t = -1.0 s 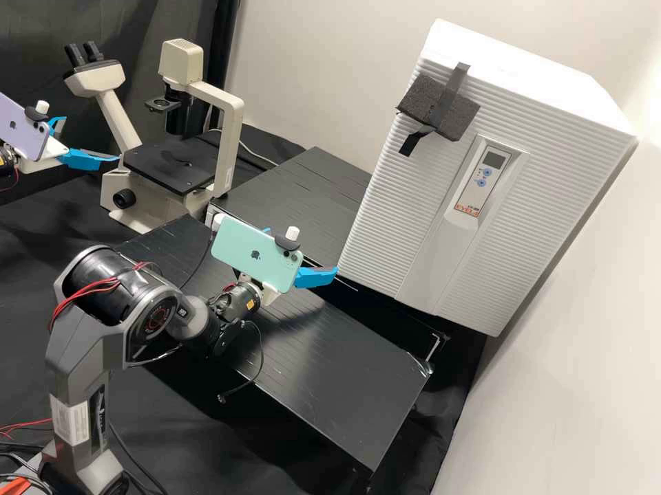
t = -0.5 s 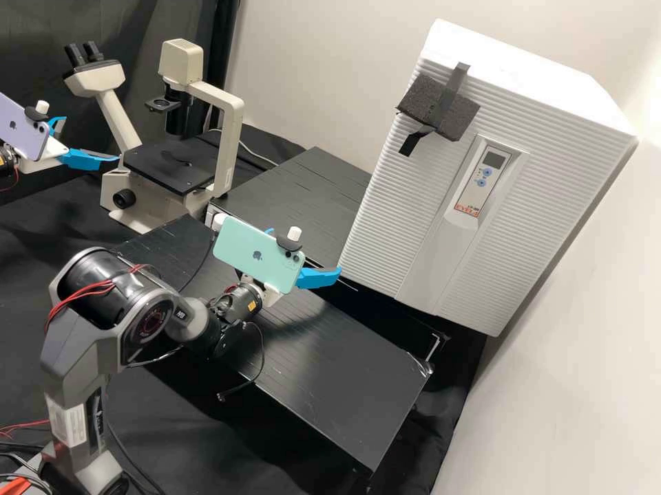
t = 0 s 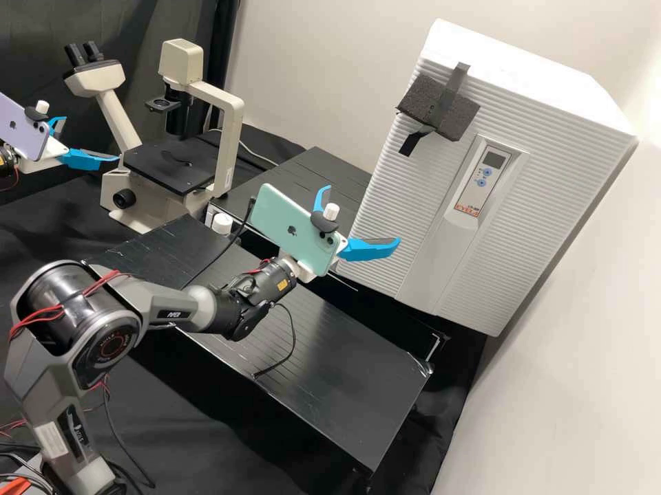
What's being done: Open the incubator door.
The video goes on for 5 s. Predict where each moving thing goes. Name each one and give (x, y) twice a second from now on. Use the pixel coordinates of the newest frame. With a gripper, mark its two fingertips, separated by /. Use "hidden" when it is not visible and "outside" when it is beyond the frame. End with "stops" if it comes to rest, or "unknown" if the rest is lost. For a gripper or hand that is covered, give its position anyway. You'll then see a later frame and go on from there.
white ribbed incubator door: (476, 196) (476, 196) (476, 196) (476, 196) (476, 196) (476, 196) (476, 196) (476, 197) (476, 200) (478, 210) (482, 220)
robot's right gripper: (392, 243)/(326, 193) (433, 226)/(369, 168) (427, 213)/(361, 159) (425, 214)/(373, 174) (423, 213)/(383, 182) (422, 214)/(382, 184) (419, 214)/(378, 184) (420, 217)/(379, 186) (421, 228)/(378, 195) (434, 272)/(367, 212) (442, 313)/(388, 240)

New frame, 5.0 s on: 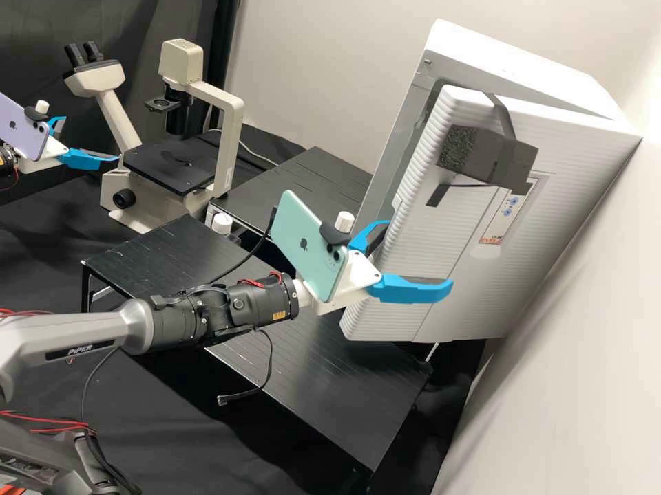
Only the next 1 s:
white ribbed incubator door: (482, 220) (488, 227) (494, 235)
robot's right gripper: (442, 313)/(388, 240) (426, 343)/(391, 244) (383, 257)/(319, 169)

